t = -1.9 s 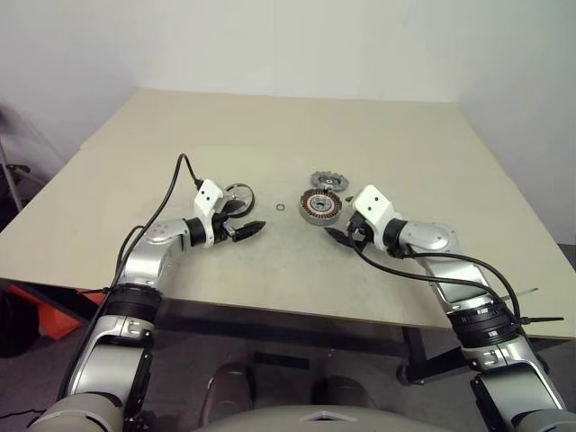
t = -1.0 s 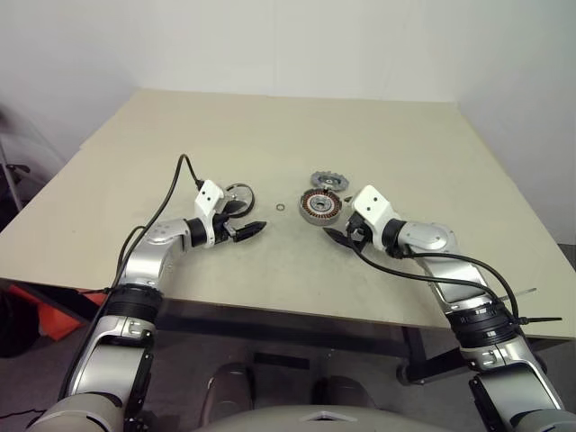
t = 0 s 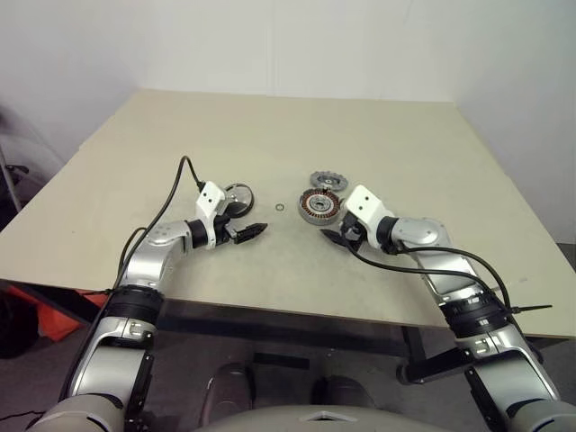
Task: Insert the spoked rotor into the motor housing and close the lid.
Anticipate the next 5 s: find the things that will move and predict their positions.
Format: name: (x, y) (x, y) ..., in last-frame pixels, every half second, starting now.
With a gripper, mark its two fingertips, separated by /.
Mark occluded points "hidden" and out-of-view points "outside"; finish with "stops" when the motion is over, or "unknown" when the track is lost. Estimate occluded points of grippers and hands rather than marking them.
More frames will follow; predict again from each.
motor housing with copper coils: (320, 206) (320, 206) (320, 206) (320, 206) (322, 207) (335, 221) (332, 226) (327, 229) stops
grey metal lid: (329, 181) (329, 181) (329, 181) (329, 181) (330, 182) (345, 192) (347, 198) (344, 200) hidden hidden (345, 199)
left gripper: (247, 205)/(268, 225) (246, 206)/(268, 226) (245, 207)/(267, 227) (245, 208)/(266, 228) (245, 210)/(267, 230) (248, 214)/(269, 234) (249, 214)/(271, 235) (248, 215)/(269, 235) (242, 214)/(263, 234) (236, 215)/(257, 234) (233, 217)/(253, 237)
right gripper: (320, 229)/(340, 202) (317, 228)/(334, 202) (314, 226)/(327, 202) (311, 225)/(321, 202) (314, 224)/(323, 207) (331, 237)/(337, 222) (325, 243)/(333, 226) (309, 257)/(329, 221) (288, 224)/(311, 200) (270, 208)/(292, 189) (262, 210)/(281, 195)

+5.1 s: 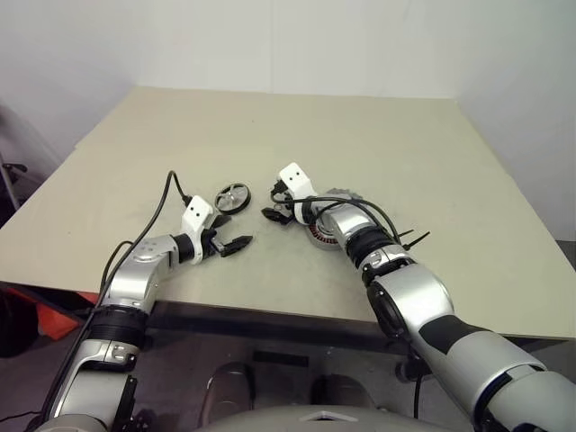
motor housing with copper coils: (328, 229) (329, 229) (334, 230) (338, 233) (339, 233) (338, 232) stops
grey metal lid: (345, 199) (346, 200) (350, 201) (354, 203) (355, 203) hidden (351, 202) stops
small metal washer: (277, 207) hidden hidden hidden hidden hidden hidden (333, 226) stops
spoked rotor: (233, 199) (236, 200) (238, 200) (244, 200) (246, 200) (242, 200) stops
left gripper: (232, 217)/(253, 238) (233, 216)/(254, 236) (233, 216)/(255, 236) (234, 218)/(256, 237) (234, 220)/(256, 240) (242, 217)/(263, 237) (252, 217)/(272, 238) (256, 216)/(275, 238) stops
right gripper: (261, 211)/(279, 195) (266, 209)/(280, 199) (271, 209)/(282, 201) (277, 212)/(286, 206) (281, 211)/(285, 208) (307, 204)/(311, 201) (328, 210)/(332, 207) (331, 228)/(334, 224) stops

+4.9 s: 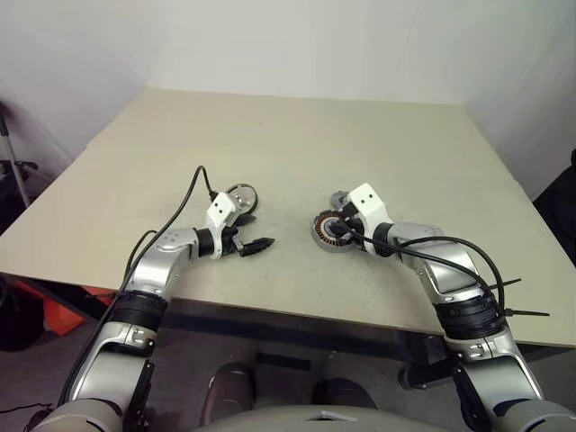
motor housing with copper coils: (335, 230) (335, 230) (335, 230) (333, 230) (333, 230) (333, 230) (335, 231) (339, 233) (346, 235) (351, 237) (353, 237)
grey metal lid: (351, 202) (351, 202) (351, 202) (350, 202) (349, 202) (349, 202) (351, 202) (356, 203) (363, 206) (369, 208) (371, 209)
small metal washer: (332, 227) (334, 227) (335, 228) (334, 228) (334, 228) (334, 228) (335, 229) (340, 230) (347, 232) (352, 233) (353, 234)
spoked rotor: (240, 200) (240, 200) (240, 200) (240, 201) (240, 201) (240, 201) (240, 201) (246, 200) (252, 200) (263, 199) (268, 198)
left gripper: (256, 217)/(275, 239) (256, 217)/(275, 239) (256, 218)/(275, 239) (256, 218)/(274, 240) (256, 218)/(274, 240) (255, 219)/(273, 241) (217, 212)/(236, 217) (218, 207)/(226, 186) (228, 204)/(240, 186) (251, 204)/(263, 185) (264, 204)/(274, 191)
right gripper: (328, 227)/(332, 223) (326, 227)/(331, 222) (328, 221)/(336, 213) (326, 222)/(336, 212) (324, 213)/(335, 205) (327, 223)/(337, 213) (320, 207)/(333, 201) (321, 209)/(334, 203) (324, 210)/(336, 205) stops

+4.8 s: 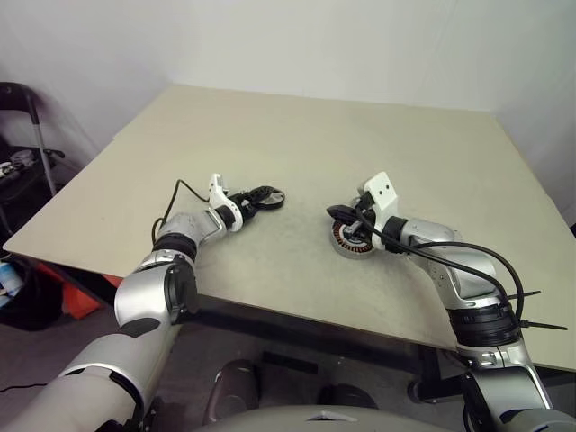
spoked rotor: (267, 199) (270, 198) (271, 197) (270, 196) (286, 187) (327, 189) (355, 216) (358, 218) (353, 220) (350, 222) (348, 223)
left gripper: (263, 204)/(275, 189) (267, 204)/(274, 194) (270, 202)/(275, 196) (273, 200)/(278, 193) (290, 190)/(295, 183) (329, 195)/(334, 189) (356, 223)/(362, 218) (361, 226)/(367, 221) (359, 229)/(368, 219) (344, 231)/(357, 217) (316, 231)/(325, 221)
right gripper: (326, 210)/(338, 205) (327, 206)/(340, 202) (335, 204)/(348, 200) (352, 204)/(364, 200) (366, 208)/(377, 203) (379, 222)/(390, 217) (391, 238)/(403, 234) (393, 235)/(404, 232) (394, 226)/(406, 222) (387, 218)/(398, 214) (361, 213)/(373, 209)

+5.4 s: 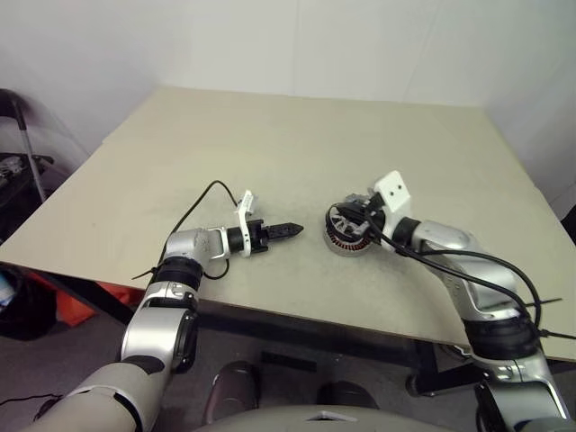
left gripper: (296, 233)/(304, 228) (295, 230)/(303, 225) (294, 229)/(304, 234) (294, 232)/(306, 245) stops
right gripper: (335, 207)/(347, 202) (333, 215)/(345, 210) (342, 215)/(353, 210) (350, 211)/(361, 206) (350, 212)/(361, 206) (344, 215)/(356, 207) (341, 222)/(357, 210) (339, 225)/(355, 213) (341, 222)/(354, 213) stops

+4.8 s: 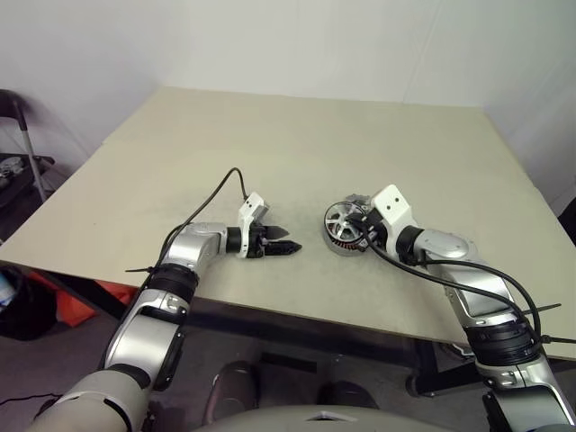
right gripper: (345, 219)/(354, 212) (343, 225)/(353, 214) (343, 225)/(352, 214) (344, 226)/(353, 216) (345, 226)/(354, 218) (345, 227)/(355, 219) (343, 231)/(357, 218) (355, 226)/(370, 213) (375, 241)/(379, 220) (367, 242)/(367, 219) (357, 238)/(356, 216)

